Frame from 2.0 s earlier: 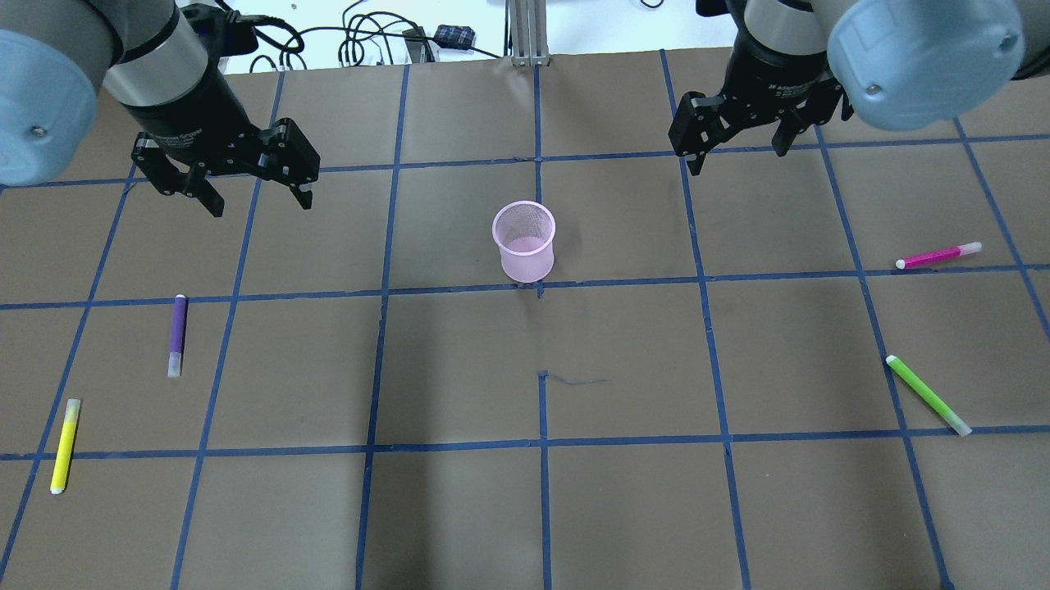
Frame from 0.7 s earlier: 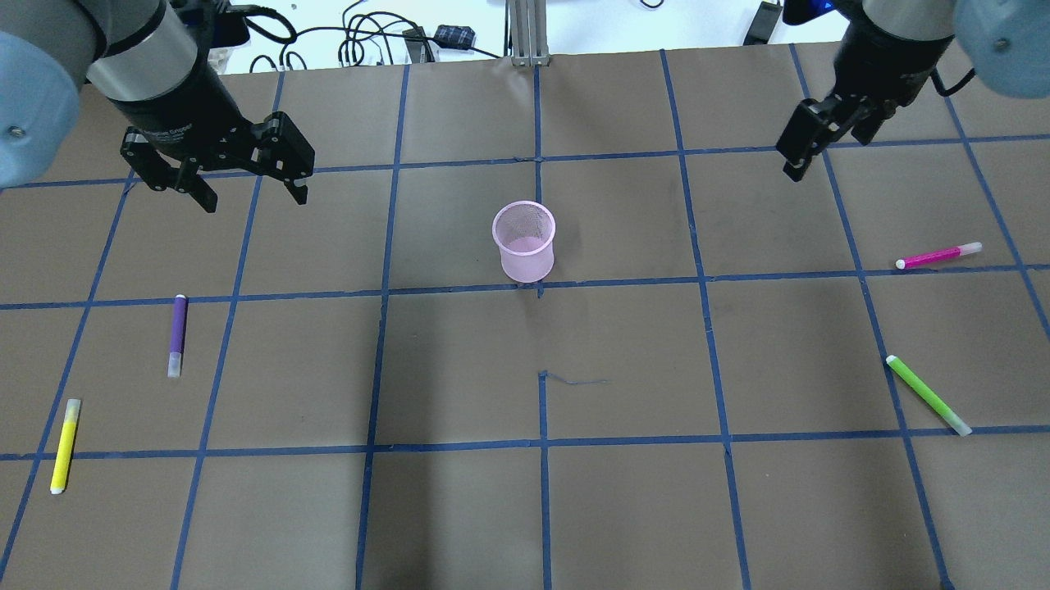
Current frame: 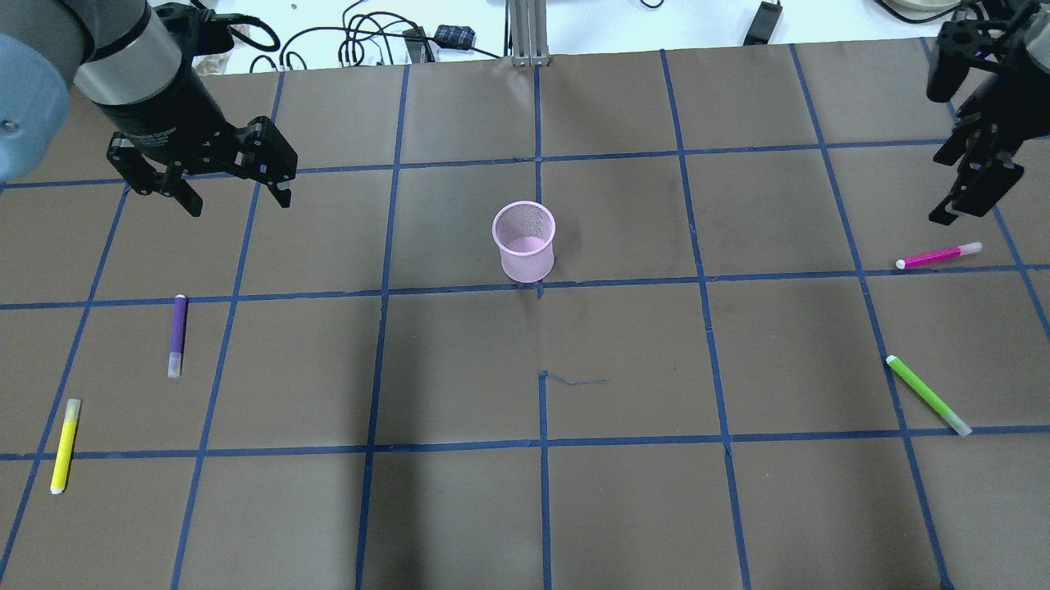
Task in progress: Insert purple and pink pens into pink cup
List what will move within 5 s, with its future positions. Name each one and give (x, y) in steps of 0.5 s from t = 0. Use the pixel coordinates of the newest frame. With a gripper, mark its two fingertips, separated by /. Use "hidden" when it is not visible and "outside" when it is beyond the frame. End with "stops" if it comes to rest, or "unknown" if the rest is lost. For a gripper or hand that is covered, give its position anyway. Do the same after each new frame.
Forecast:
pink pen: (938, 256) (938, 256) (938, 256) (938, 256) (938, 256) (936, 253) (947, 239) (920, 220) (802, 214) (647, 211) (536, 208)
purple pen: (177, 336) (177, 336) (177, 336) (177, 336) (177, 336) (177, 336) (177, 336) (179, 336) (186, 333) (179, 326) (159, 315)
robot's left gripper: (190, 211)/(270, 202) (143, 231)/(215, 218) (120, 254)/(183, 239) (133, 274)/(190, 258) (152, 312)/(202, 294) (159, 323)/(206, 305) (166, 323)/(209, 306) (175, 323)/(206, 312) (188, 320)/(196, 317) (179, 310)/(187, 307) (159, 299)/(168, 296)
robot's right gripper: (949, 224)/(944, 168) (953, 230)/(918, 179) (936, 249)/(893, 208) (925, 272)/(891, 236) (930, 280)/(903, 250) (920, 271)/(912, 262) (930, 254)/(923, 245) (906, 237)/(899, 227) (801, 223)/(796, 212) (609, 217)/(610, 206) (495, 188)/(498, 178)

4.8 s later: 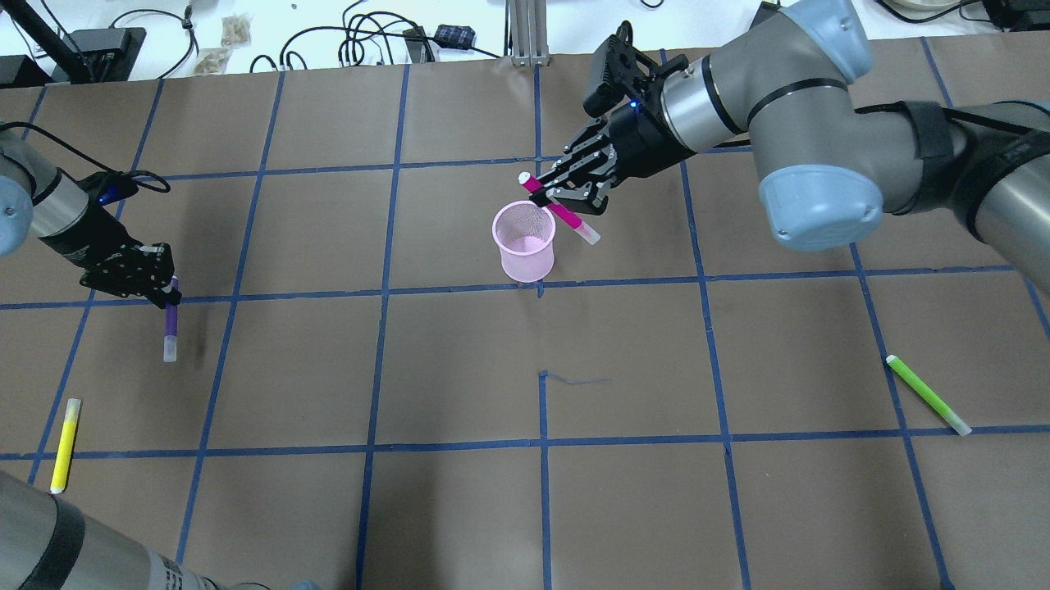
pink pen: (559, 208) (506, 208) (504, 213) (523, 234) stops
purple pen: (171, 320) (144, 309) (122, 296) (92, 285) (78, 279) (74, 273) (75, 267) (106, 253) (141, 237) (229, 207) (358, 162)
robot's left gripper: (169, 304)/(178, 301) (141, 291)/(151, 289) (120, 274)/(131, 272) (84, 262)/(96, 261) (78, 258)/(90, 257) (72, 252)/(85, 251) (75, 244)/(87, 243) (99, 233)/(112, 232) (134, 215)/(147, 214) (209, 192)/(221, 190) (346, 129)/(358, 128)
robot's right gripper: (532, 198)/(534, 187) (478, 194)/(480, 184) (478, 195)/(480, 186) (479, 197)/(485, 177) (546, 198)/(567, 153) (688, 216)/(719, 163) (723, 163)/(794, 127) (726, 143)/(811, 126) (721, 147)/(807, 133) (719, 152)/(804, 138) (719, 155)/(804, 141)

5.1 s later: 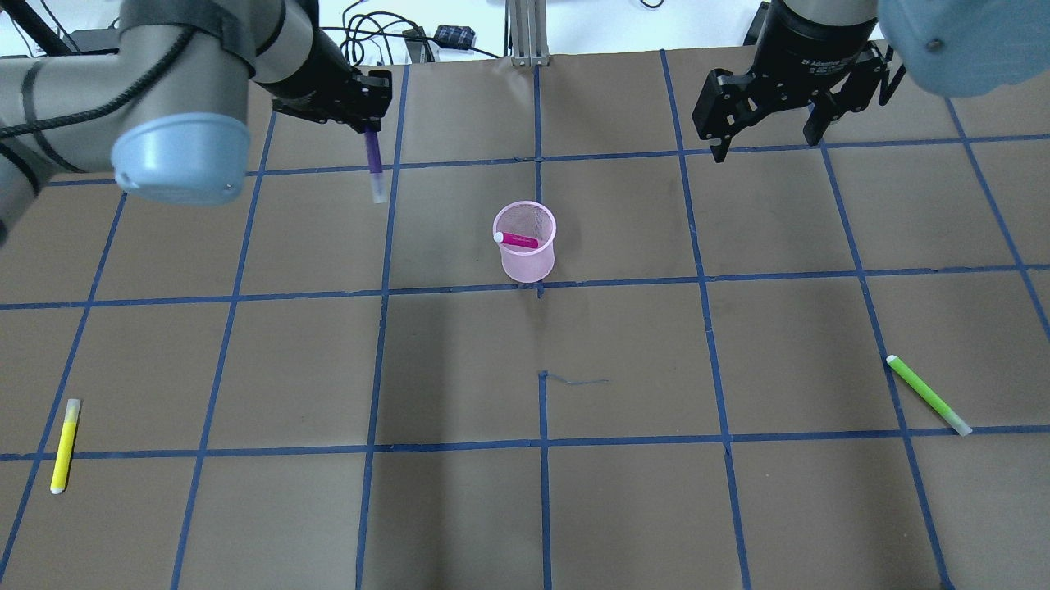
purple pen: (374, 156) (469, 149) (510, 159) (531, 177) (527, 203) (524, 227) stops
robot's left gripper: (362, 126)/(374, 124) (461, 121)/(473, 119) (502, 140)/(513, 137) (520, 158)/(531, 155) (518, 178)/(528, 177) (495, 182)/(529, 176) (472, 178)/(533, 168) (400, 176)/(470, 173) (278, 196)/(359, 195) (214, 219)/(300, 221) (188, 219)/(277, 224)

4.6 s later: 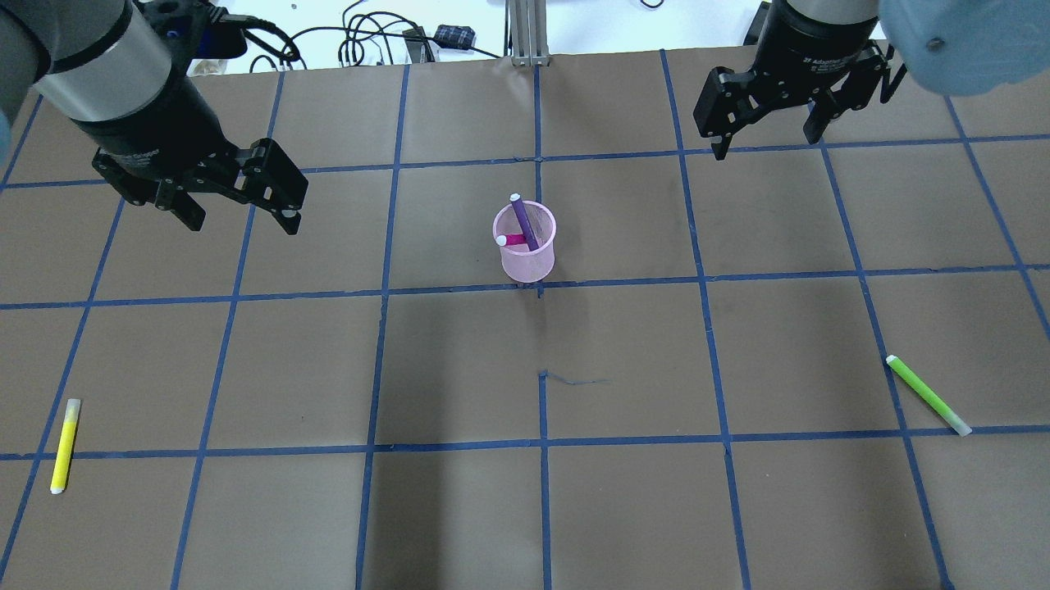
robot's left gripper: (204, 224)/(292, 227) (194, 203)/(282, 207) (233, 165)/(314, 165) (239, 159)/(318, 158) (238, 162)/(318, 160) (239, 163)/(319, 162) (240, 164)/(319, 162) (240, 165)/(319, 164) (229, 171)/(308, 168) (210, 177)/(291, 173) (197, 178)/(279, 173)
robot's right gripper: (720, 153)/(804, 139) (720, 154)/(804, 140) (719, 154)/(804, 140) (719, 155)/(803, 141) (636, 159)/(714, 156) (527, 172)/(598, 185) (471, 197)/(529, 221) (472, 222)/(520, 240) (478, 236)/(515, 250) (486, 242)/(509, 250) (490, 244)/(505, 250)

